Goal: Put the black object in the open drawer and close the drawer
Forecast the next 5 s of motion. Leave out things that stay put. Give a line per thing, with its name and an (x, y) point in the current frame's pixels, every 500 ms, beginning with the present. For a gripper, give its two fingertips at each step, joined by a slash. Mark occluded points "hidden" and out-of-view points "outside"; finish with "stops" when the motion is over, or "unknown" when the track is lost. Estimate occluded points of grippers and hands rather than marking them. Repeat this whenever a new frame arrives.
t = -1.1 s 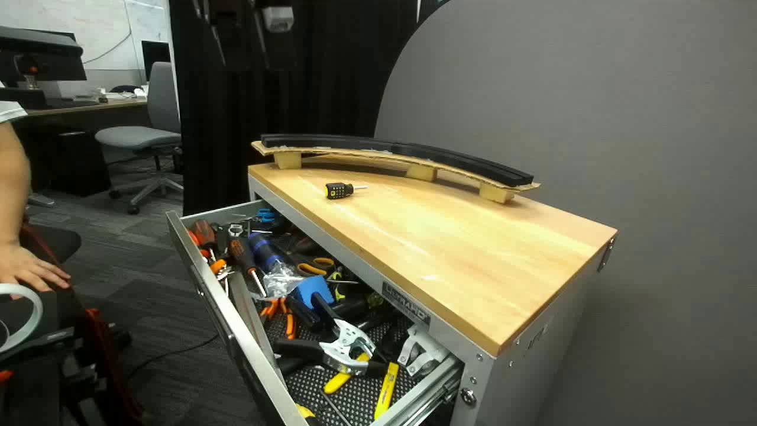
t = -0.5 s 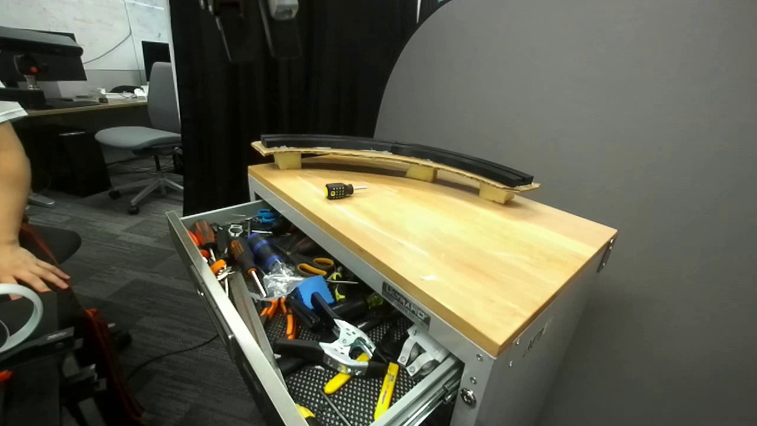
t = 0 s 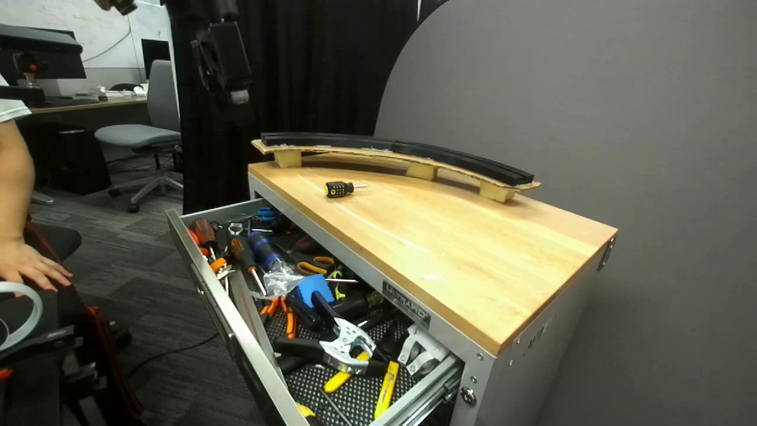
stubby black and yellow screwdriver: (343, 191) (343, 191) (343, 191) (343, 191) (340, 193) (306, 209) (277, 222) hidden hidden hidden hidden
metal tool drawer: (311, 315) (311, 315) (311, 315) (311, 315) (311, 315) (311, 315) (311, 315) (311, 315) (311, 315) (316, 315) (330, 314)
gripper: (248, 125)/(232, 122) (277, 141)/(264, 135) (332, 178)/(317, 164) (349, 188)/(337, 175) (351, 192)/(346, 186) (333, 201)/(328, 194) (284, 228)/(279, 221) (267, 254)/(245, 235) (228, 343)/(198, 317) (210, 388)/(201, 382) (241, 360)/(240, 360)

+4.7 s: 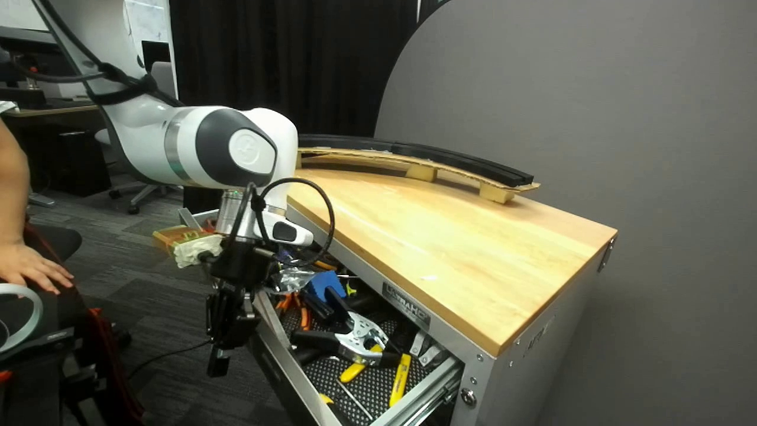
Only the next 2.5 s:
metal tool drawer: (322, 315) (337, 313) (348, 308) stops
gripper: (217, 376)/(217, 376) (264, 348)/(264, 347) (306, 328)/(306, 328) (314, 319)/(314, 318) (324, 300)/(324, 287) (313, 205)/(296, 192)

